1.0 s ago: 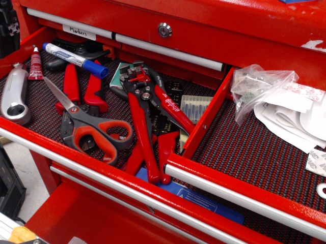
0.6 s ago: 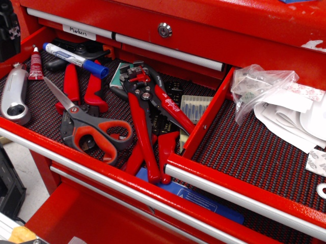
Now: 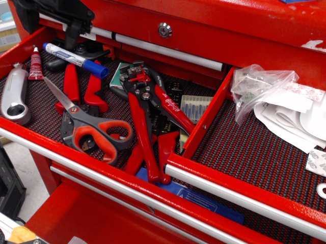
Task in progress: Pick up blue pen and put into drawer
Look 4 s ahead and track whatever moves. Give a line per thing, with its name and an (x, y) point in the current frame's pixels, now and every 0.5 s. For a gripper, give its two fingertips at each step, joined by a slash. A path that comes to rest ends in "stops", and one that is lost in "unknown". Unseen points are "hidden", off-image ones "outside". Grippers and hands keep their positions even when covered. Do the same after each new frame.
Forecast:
blue and white marker pen: (76, 60) (76, 60) (76, 60) (76, 64) (76, 69) (76, 74) (98, 73) (153, 64) (238, 72)
black robot gripper: (31, 34)/(69, 49) (54, 35)/(90, 39) (58, 48)/(94, 48) (62, 63)/(94, 62) (65, 73)/(91, 72) (68, 84)/(88, 81) (93, 88)/(110, 83) (150, 80)/(171, 76) (233, 92)/(261, 88)

